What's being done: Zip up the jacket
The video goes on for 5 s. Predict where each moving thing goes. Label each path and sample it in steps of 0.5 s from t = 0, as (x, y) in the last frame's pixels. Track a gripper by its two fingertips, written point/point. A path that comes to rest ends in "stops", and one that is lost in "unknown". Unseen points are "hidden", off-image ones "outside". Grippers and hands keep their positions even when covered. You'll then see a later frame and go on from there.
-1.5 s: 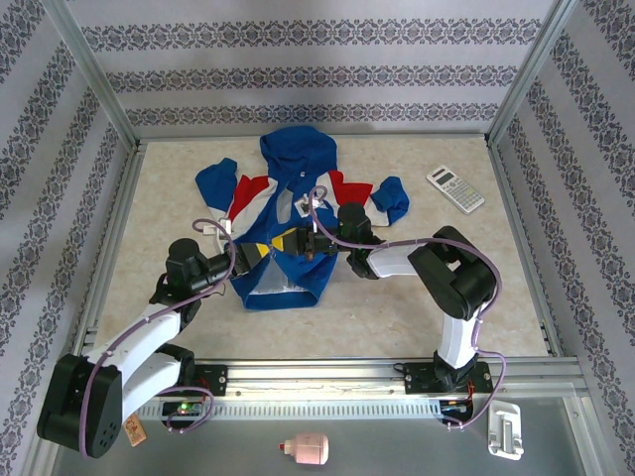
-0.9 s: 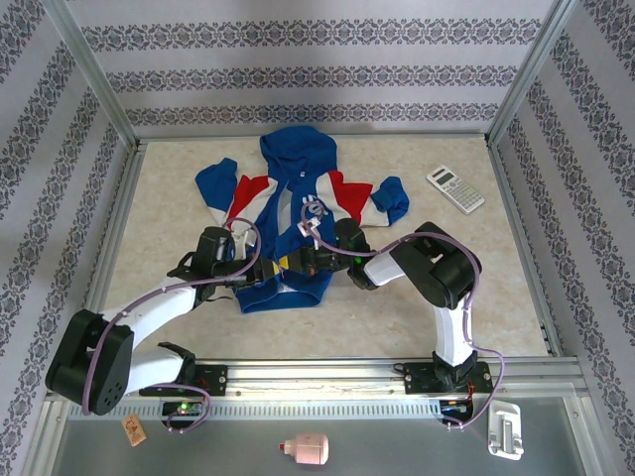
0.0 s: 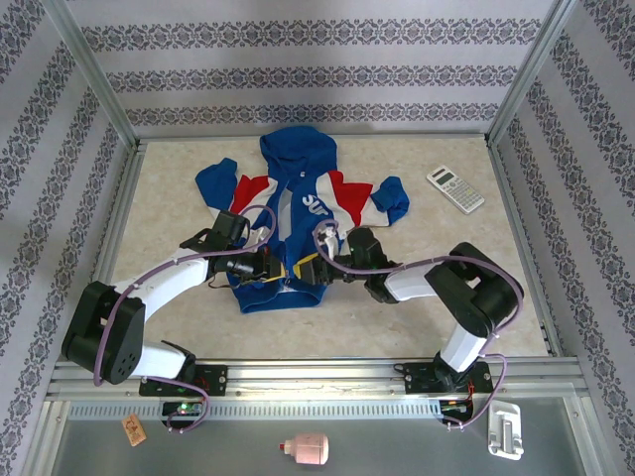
robot's left gripper: (283, 274)/(283, 274) (282, 275)/(282, 275) (282, 275)/(282, 274) (282, 275)/(282, 275) (284, 278)/(284, 278) (284, 284)/(284, 284) (284, 285)/(284, 285) (278, 286)/(283, 286) (269, 278)/(280, 279) (274, 280)/(284, 280) (280, 280)/(281, 280)
robot's right gripper: (294, 268)/(298, 265) (288, 286)/(292, 281) (281, 284)/(287, 279) (287, 281)/(287, 281) (291, 282)/(291, 282) (294, 282)/(294, 281) (294, 280)/(294, 280) (292, 279)/(292, 279) stops

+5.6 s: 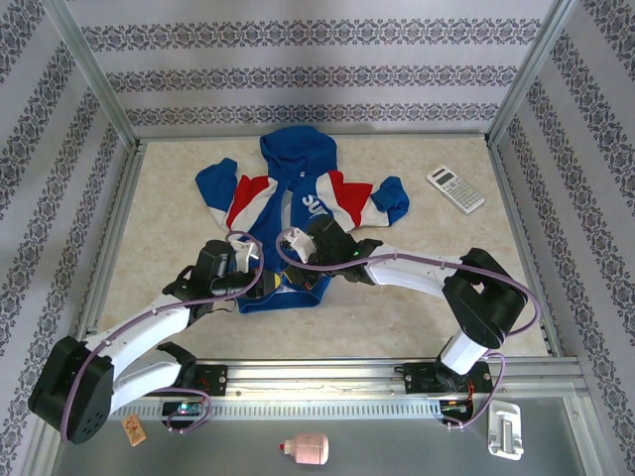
blue, red and white hooded jacket: (297, 218) (297, 218) (297, 218) (297, 219) (297, 220) (298, 221) (301, 222) (308, 225) (315, 228) stops
robot's left gripper: (278, 281)/(278, 281) (275, 279)/(275, 279) (271, 278)/(272, 278) (270, 288)/(270, 288) (269, 290)/(269, 290) (266, 292)/(266, 292) (264, 293)/(264, 293) (263, 294)/(263, 294) (261, 295)/(262, 295) stops
robot's right gripper: (288, 272)/(288, 272) (285, 269)/(285, 269) (283, 266)/(283, 266) (288, 248)/(288, 248) (295, 231)/(296, 231) (304, 217)/(305, 217) (315, 204)/(316, 203) (325, 190)/(325, 190) (337, 179)/(337, 179) (345, 170)/(345, 170) (343, 167)/(343, 167)

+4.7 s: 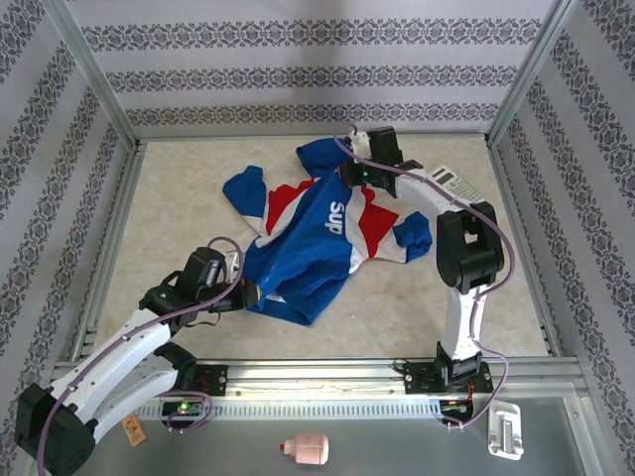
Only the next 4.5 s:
robot's left gripper: (258, 295)/(258, 295) (258, 290)/(258, 290) (257, 290)/(258, 290) (238, 291)/(257, 288) (203, 239)/(238, 239) (180, 229)/(219, 229) (191, 229)/(226, 232) (187, 225)/(222, 226) (186, 219)/(220, 220) (187, 220)/(221, 220)
robot's right gripper: (343, 169)/(343, 169) (344, 163)/(344, 163) (345, 164)/(345, 164) (360, 152)/(374, 149) (375, 164)/(395, 160) (400, 206)/(437, 200) (411, 229)/(447, 229) (415, 224)/(450, 225) (416, 211)/(450, 212) (414, 212)/(448, 214)

